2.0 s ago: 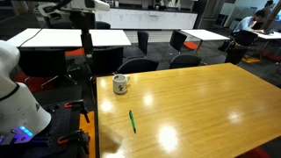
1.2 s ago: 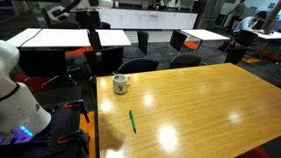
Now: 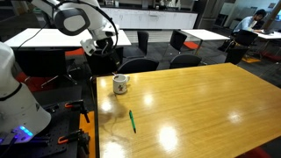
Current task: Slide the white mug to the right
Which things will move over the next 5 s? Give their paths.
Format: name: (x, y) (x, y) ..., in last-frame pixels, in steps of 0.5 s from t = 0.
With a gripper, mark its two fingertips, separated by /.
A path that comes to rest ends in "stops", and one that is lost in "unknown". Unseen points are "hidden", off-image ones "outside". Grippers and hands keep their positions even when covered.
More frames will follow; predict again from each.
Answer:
white patterned mug: (120, 84) (120, 84) (120, 84) (120, 84) (120, 84) (120, 84) (120, 84) (122, 84) (125, 86) (129, 89) (133, 91)
gripper: (119, 66)/(113, 60) (122, 73)/(115, 67) (127, 78)/(120, 73) (128, 82)/(121, 77) (128, 84)/(121, 79) (128, 86)/(122, 81) (128, 87)/(123, 83) (127, 86)/(125, 84) (127, 86)/(127, 85) (131, 89)/(131, 88) (136, 93)/(136, 92)

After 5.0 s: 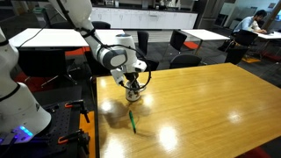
white patterned mug: (133, 91) (139, 95) (144, 99) (147, 104) (150, 110) (151, 116) (153, 122) (154, 125) stops
gripper: (136, 93)/(136, 92) (142, 98)/(142, 97) (146, 102)/(146, 101) (149, 108)/(149, 107) (151, 115)/(151, 114) (151, 121)/(151, 120) (152, 128)/(152, 127) (152, 132)/(153, 130) (157, 128)/(158, 121) (160, 115)/(160, 108) (155, 91)/(153, 85)

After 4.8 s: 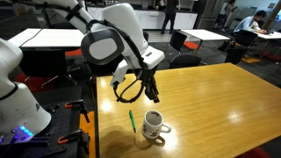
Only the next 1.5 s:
gripper: (158, 102)/(157, 95) (148, 77)/(146, 70) (137, 64)/(133, 55) (131, 57)/(126, 49)

